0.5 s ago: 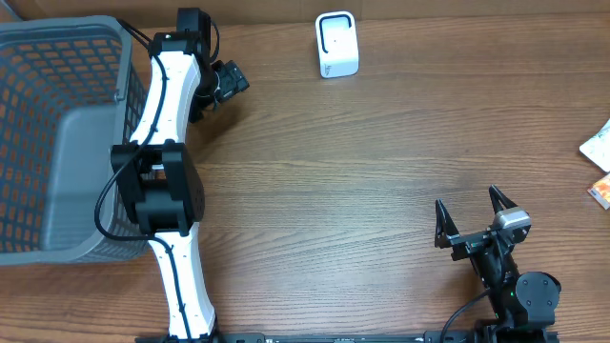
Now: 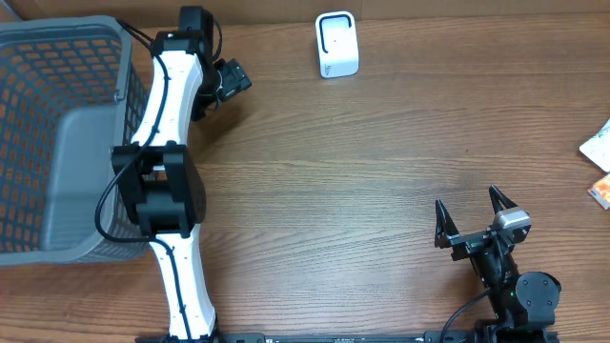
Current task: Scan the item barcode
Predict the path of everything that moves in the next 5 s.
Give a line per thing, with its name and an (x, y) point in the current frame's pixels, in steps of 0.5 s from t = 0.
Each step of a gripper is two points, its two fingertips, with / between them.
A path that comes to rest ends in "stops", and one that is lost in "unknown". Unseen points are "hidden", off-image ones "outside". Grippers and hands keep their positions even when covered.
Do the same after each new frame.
robot's left gripper: (208, 112)/(242, 88) (205, 46)/(253, 18) (171, 83)/(229, 64) (179, 188)/(237, 198) (178, 198)/(231, 201) (174, 205)/(222, 198) (164, 206)/(214, 198) stops

